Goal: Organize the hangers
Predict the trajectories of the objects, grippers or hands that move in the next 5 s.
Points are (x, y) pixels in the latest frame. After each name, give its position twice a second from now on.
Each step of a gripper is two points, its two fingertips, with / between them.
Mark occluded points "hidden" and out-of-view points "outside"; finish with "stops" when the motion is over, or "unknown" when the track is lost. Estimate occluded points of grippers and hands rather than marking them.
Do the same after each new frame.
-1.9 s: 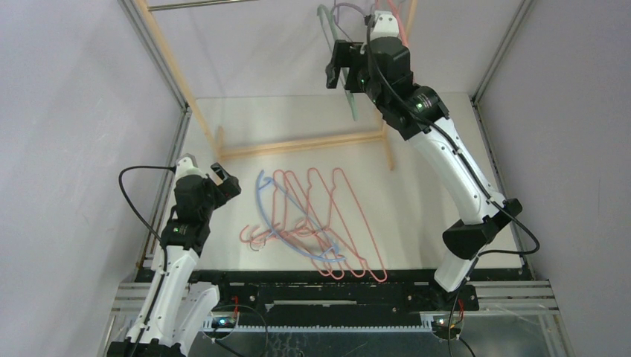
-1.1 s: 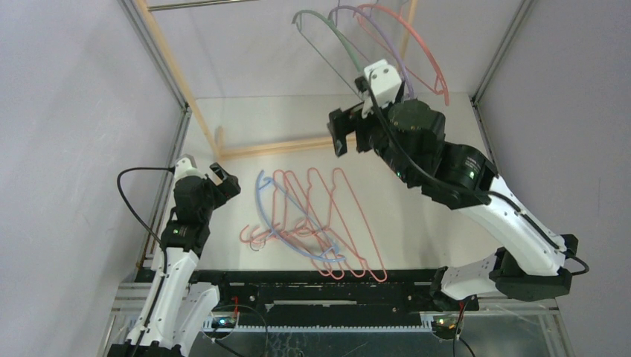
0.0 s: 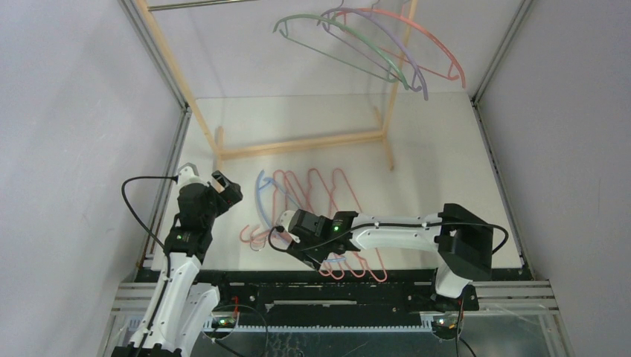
blue plastic hanger: (293, 224) (288, 219) (294, 214) (293, 204) (289, 202) (294, 191) (296, 190) (309, 136) (299, 69) (289, 60) (289, 58)
robot's right gripper: (309, 264)/(318, 246) (312, 250)/(316, 244) (313, 251)/(313, 250) (301, 231)/(301, 231) (302, 226)/(302, 226) (307, 199)/(307, 199) (305, 205)/(305, 205) (317, 157)/(317, 157) (296, 84)/(296, 84) (288, 71)/(288, 71) (290, 71)/(290, 71)

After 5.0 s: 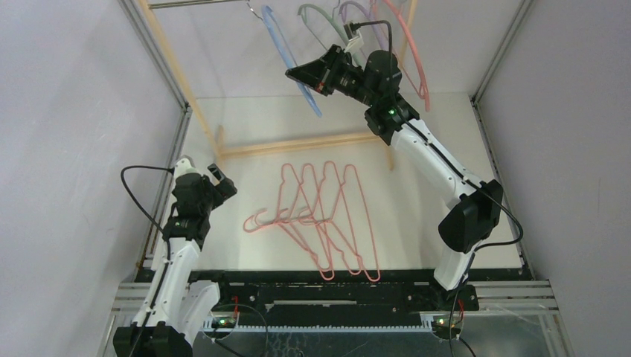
blue plastic hanger: (289, 58) (293, 56) (304, 49) (307, 49) (305, 48) (291, 54) (293, 55) (307, 54) (339, 57) (331, 59) (342, 59)
green plastic hanger: (337, 53) (338, 56) (340, 57) (340, 56) (336, 59) (336, 57) (330, 53) (334, 54) (350, 56) (357, 55) (361, 56)
purple plastic hanger: (373, 53) (372, 55) (369, 55) (369, 54) (361, 56) (356, 54) (354, 53) (355, 53) (366, 53) stops
red plastic hanger: (405, 49) (404, 51) (402, 51) (401, 51) stops
robot's right gripper: (290, 71)/(290, 71) (295, 65)/(295, 65) (301, 62)/(301, 62) (306, 63)/(306, 63) (303, 62)/(303, 62) (288, 71)/(288, 71) (292, 70)/(292, 70) (305, 68)/(305, 68) (333, 66)/(333, 66) (334, 59)/(348, 71) (325, 70)/(347, 73)

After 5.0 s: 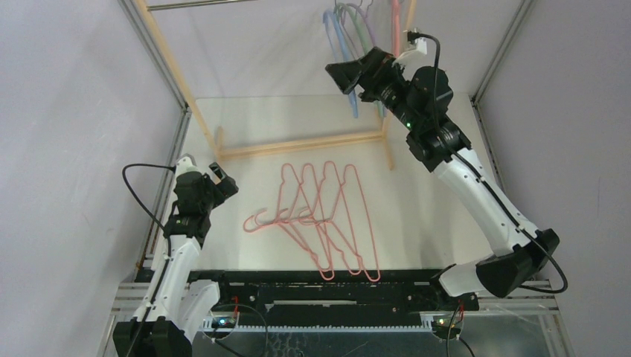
blue plastic hanger: (342, 59) (330, 55) (335, 58) stops
thin pink hanger: (347, 222) (347, 222) (347, 222) (347, 222) (347, 222) (347, 222) (341, 215) (325, 191) (303, 172) (280, 154) (257, 135)
robot's left gripper: (209, 195)/(232, 180) (210, 196)/(233, 182) (210, 195)/(234, 180) (211, 196)/(234, 182) (212, 197)/(235, 182) (212, 196)/(235, 182) (212, 196)/(236, 182) (218, 189)/(240, 177) (248, 184)/(266, 181) (255, 184)/(273, 182) (261, 177)/(277, 175)
robot's right gripper: (327, 67)/(348, 71) (298, 122)/(326, 106) (290, 189)/(313, 167) (328, 235)/(344, 218) (336, 227)/(344, 221) (332, 229)/(339, 224) (332, 227)/(332, 227) (310, 185)/(310, 185) (263, 149)/(263, 149) (252, 131)/(252, 131) (248, 125)/(248, 125)

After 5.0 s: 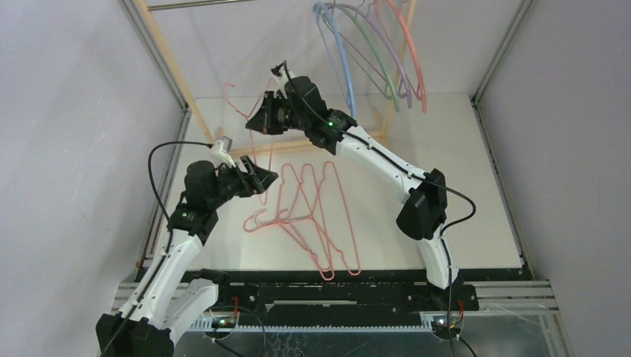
thin pink hanger: (257, 135) (263, 131) (233, 105) (213, 82) (209, 67) (210, 61) (210, 60) (203, 63) (205, 70) stops
robot's left gripper: (261, 176)/(277, 174) (270, 168)/(270, 168) (243, 142)/(243, 142) (227, 118)/(227, 118) (221, 110)/(221, 110) (223, 102)/(223, 102) (223, 101)/(223, 101) (221, 132)/(238, 128) (206, 130)/(236, 122) (210, 163)/(239, 155) (215, 177)/(242, 168)
robot's right gripper: (249, 125)/(249, 125) (255, 121)/(255, 121) (270, 120)/(278, 118) (291, 140)/(299, 138) (296, 135)/(304, 133) (301, 133)/(308, 131) (303, 139)/(310, 138) (311, 155)/(318, 152) (319, 206)/(324, 203) (315, 229)/(318, 226) (319, 225)/(321, 223)

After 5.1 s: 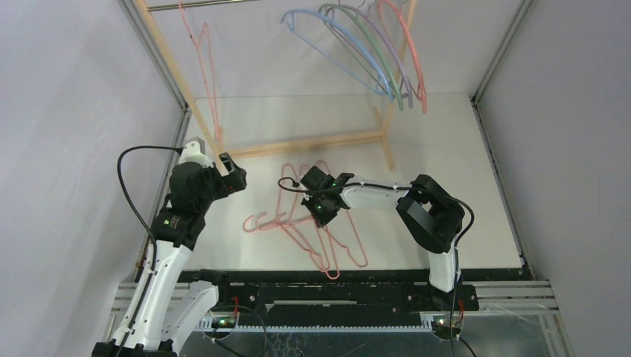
thin pink hanger: (327, 215) (314, 189) (280, 134) (262, 141) (264, 110) (247, 86) (234, 72) (230, 64) (226, 65) (221, 64) (228, 53)
robot's left gripper: (216, 179)/(244, 171) (221, 180)/(247, 173) (240, 182)/(265, 177) (263, 175)/(276, 173) (269, 142)/(269, 142) (255, 118)/(255, 118) (245, 105)/(245, 105) (237, 98)/(237, 98) (242, 104)/(242, 104) (228, 99)/(228, 99) (243, 89)/(243, 89)
robot's right gripper: (320, 224)/(320, 224) (305, 191)/(305, 191) (263, 128)/(263, 128) (255, 139)/(255, 139) (265, 117)/(271, 117) (295, 138)/(305, 135) (313, 183)/(322, 180) (312, 187)/(320, 184) (313, 188)/(320, 186) (312, 191)/(318, 189) (316, 187)/(322, 185)

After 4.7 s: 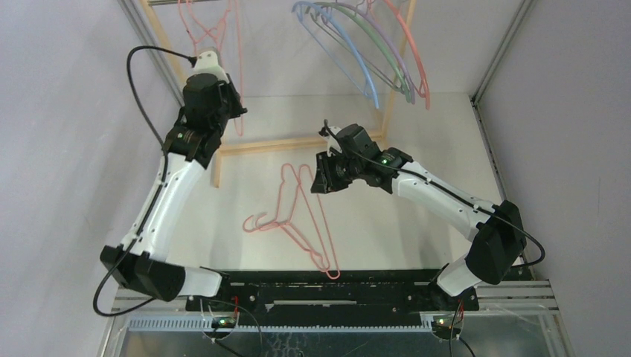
thin pink hanger: (225, 57) (230, 49) (232, 45) (225, 53) (226, 58) (225, 64) (225, 61) (226, 60) (226, 57) (226, 63) (224, 56)
thin pink hanger: (303, 222) (303, 222) (303, 222) (303, 222) (303, 222) (303, 222) (302, 223) (299, 220) (282, 168) (255, 159) (259, 151)
robot's left gripper: (237, 94)/(237, 94) (242, 82)/(242, 82) (247, 85)/(247, 85) (221, 96)/(252, 89) (215, 130)/(245, 123) (217, 170)/(246, 163) (220, 185)/(248, 178) (218, 194)/(246, 187) (223, 196)/(250, 191) (242, 198)/(266, 195) (266, 187)/(266, 187)
robot's right gripper: (313, 190)/(319, 188) (316, 186)/(322, 185) (318, 185)/(324, 184) (312, 199)/(319, 196) (300, 231)/(306, 226) (295, 231)/(301, 226) (291, 236)/(297, 231) (291, 233)/(291, 233) (281, 179)/(281, 179) (249, 145)/(249, 145) (248, 143)/(248, 143)

